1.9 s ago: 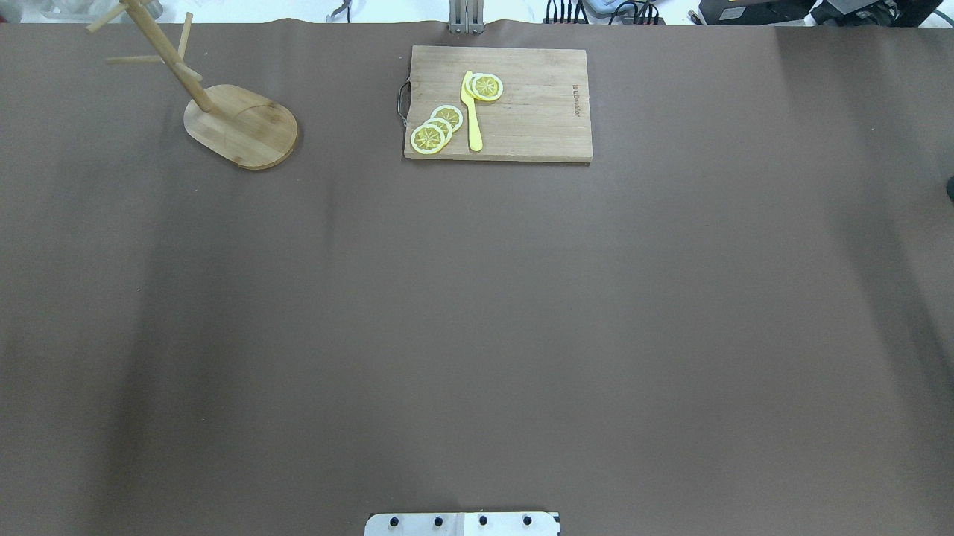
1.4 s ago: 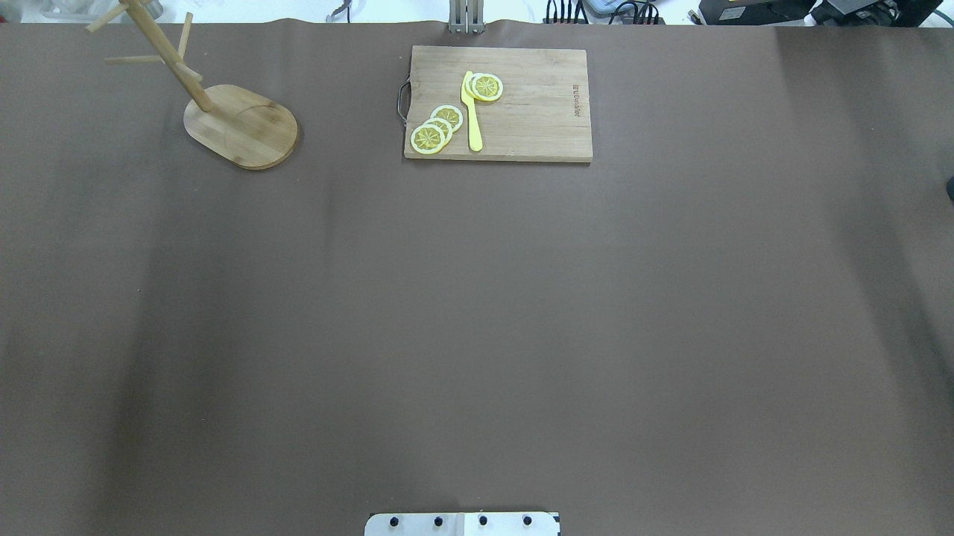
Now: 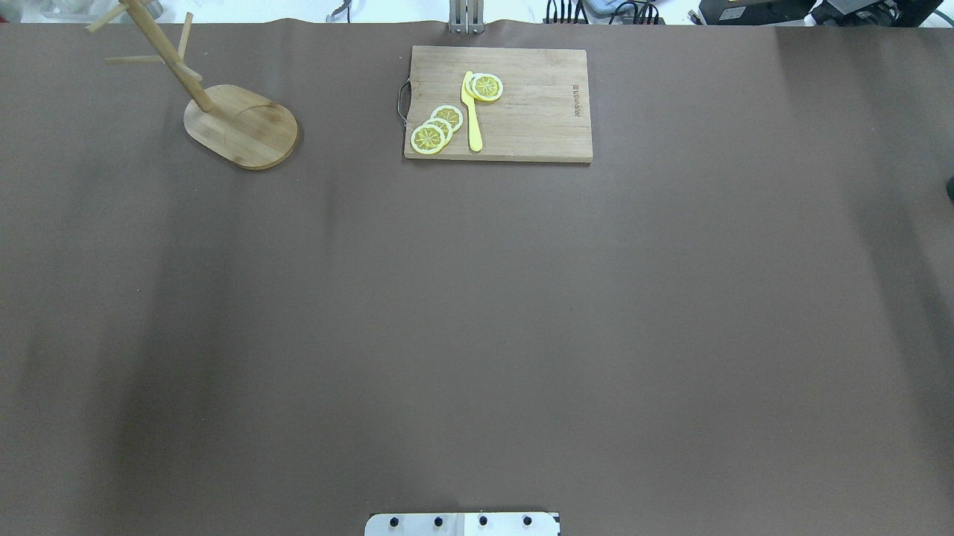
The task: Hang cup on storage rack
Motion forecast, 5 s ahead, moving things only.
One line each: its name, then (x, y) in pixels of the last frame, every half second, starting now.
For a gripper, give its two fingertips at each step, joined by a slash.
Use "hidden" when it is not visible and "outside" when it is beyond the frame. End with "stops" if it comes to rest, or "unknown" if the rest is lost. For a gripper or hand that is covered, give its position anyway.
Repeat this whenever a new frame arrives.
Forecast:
blue mug: (952, 188) (952, 188) (952, 188) (952, 188) (952, 188) (952, 188) (952, 188) (952, 188) (952, 188) (944, 180) (920, 158)

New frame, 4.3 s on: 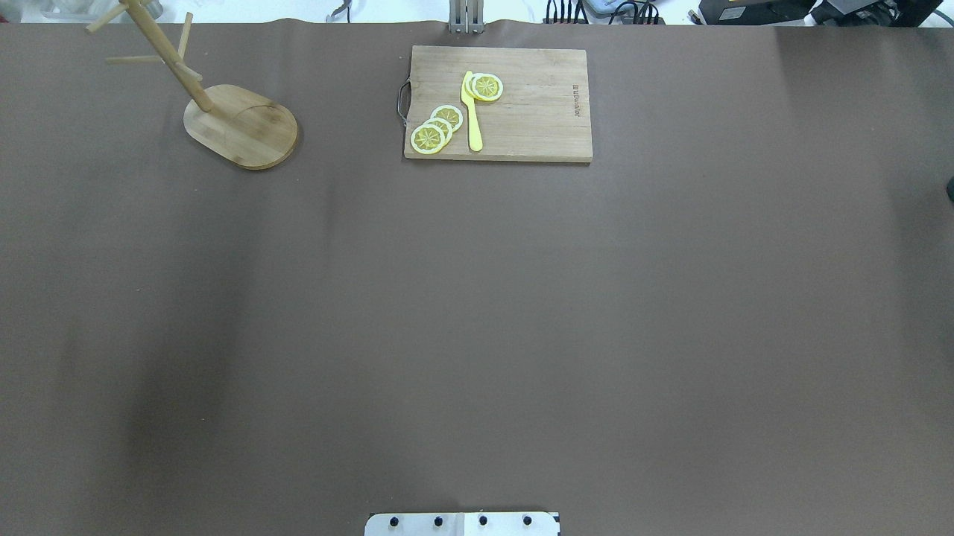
blue mug: (952, 188) (928, 166) (848, 168) (674, 212) (529, 251) (494, 270) (459, 305) stops
robot's right gripper: outside outside (877, 152)/(880, 152) (677, 211)/(680, 212) (540, 269)/(542, 271) (492, 303)/(494, 306) (467, 329)/(468, 332) (456, 324)/(456, 327) (458, 326)/(459, 329) (462, 304)/(466, 335) (557, 232)/(583, 292)

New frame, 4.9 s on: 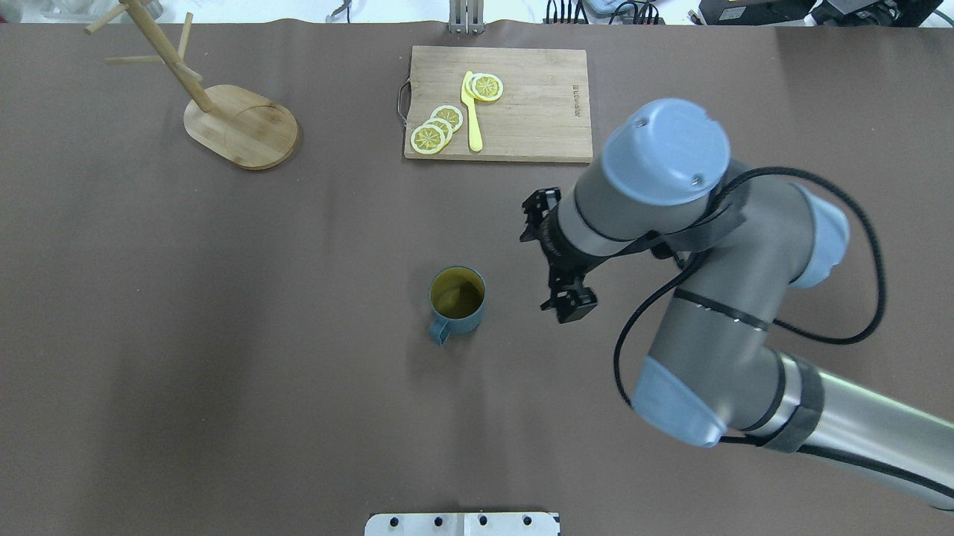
blue mug: (458, 302) (458, 302) (458, 302) (458, 302) (458, 302) (458, 302) (458, 302) (458, 302) (455, 293) (451, 279) (410, 240)
robot's left gripper: outside outside/(9, 140) (131, 193)/(178, 212) (241, 259)/(282, 286) (344, 296)/(386, 322) (400, 328)/(444, 355) (411, 330)/(453, 355) (416, 326)/(456, 350) (426, 329)/(449, 343) (430, 320)/(440, 326) (394, 273)/(405, 278)
robot's right gripper: (525, 246)/(544, 308) (654, 211)/(702, 255) (754, 218)/(817, 235) (813, 211)/(878, 215) (866, 206)/(930, 203) (888, 209)/(950, 205) (891, 214)/(953, 210) stops

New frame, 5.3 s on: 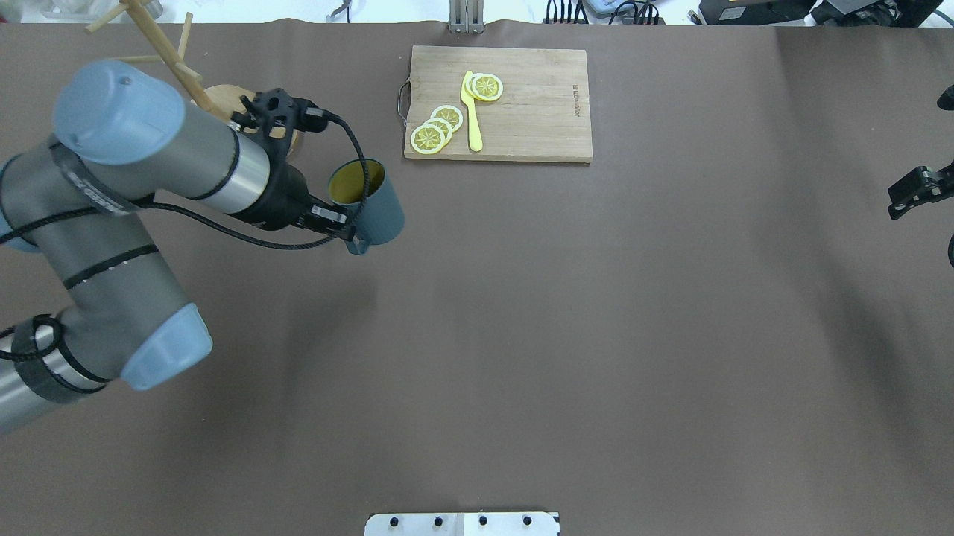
blue mug: (367, 204) (329, 170) (292, 99) (273, 34) (266, 17) (255, 4) (244, 0) (227, 0) hidden hidden (210, 0)
robot's left gripper: (340, 232)/(351, 235) (292, 169)/(303, 164) (278, 111)/(284, 99) (273, 52)/(274, 37) (265, 29)/(262, 13) (248, 15)/outside (237, 2)/outside outside outside outside outside

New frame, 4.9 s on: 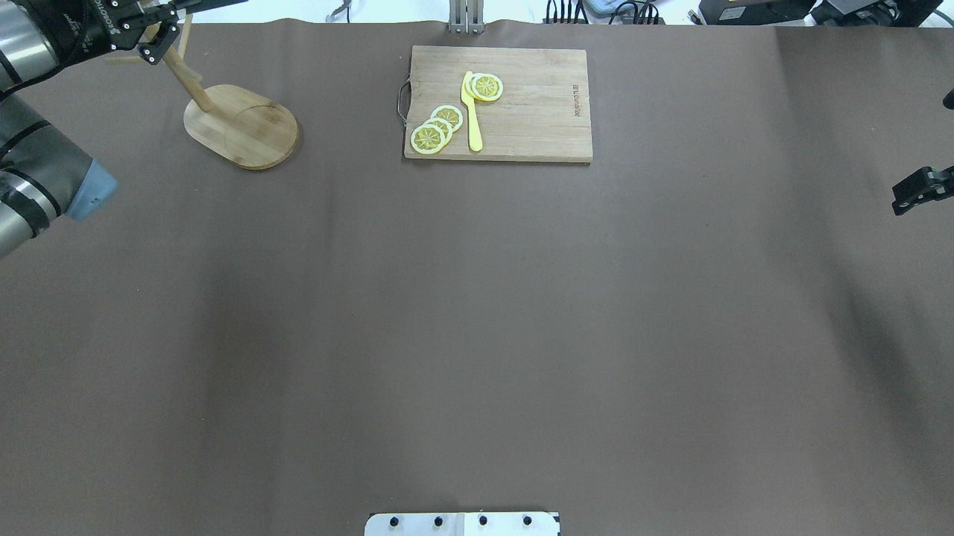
blue mug: (213, 0) (199, 0) (191, 6) (186, 7) (182, 6) (178, 5) (177, 15) stops
robot's left gripper: outside (180, 0)/outside (177, 15)/outside (174, 17)/(168, 2) (166, 17)/(160, 1) (160, 28)/outside (143, 49)/outside (90, 56)/outside (21, 52)/(15, 5) outside outside
robot's right gripper: (897, 211)/outside (896, 209)/outside (895, 207)/outside (893, 207)/outside (892, 205)/(953, 199) (891, 202)/(953, 196) (891, 201)/(953, 195) (891, 197)/(952, 190) (902, 191)/outside (910, 188)/outside (949, 177)/outside

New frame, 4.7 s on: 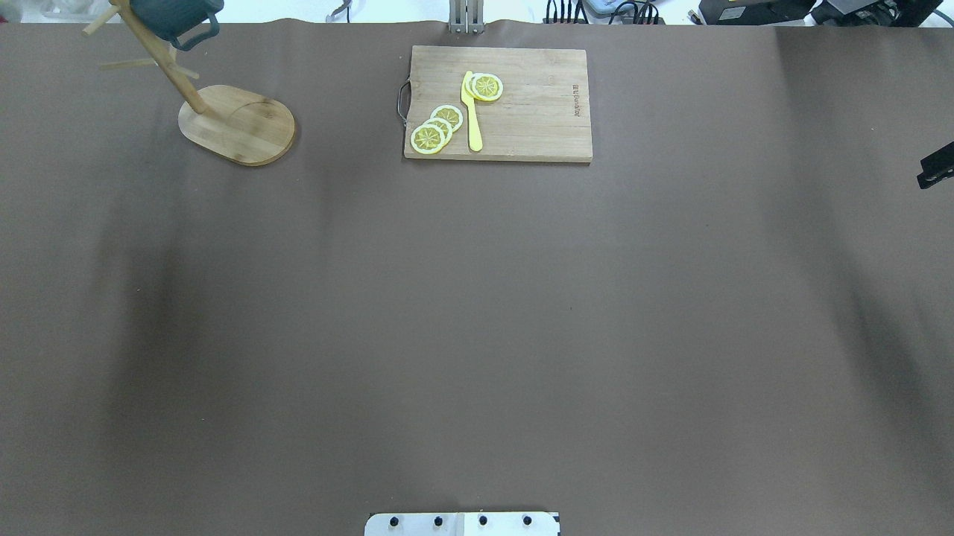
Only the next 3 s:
robot's right gripper: (924, 184)/outside outside outside outside outside outside outside

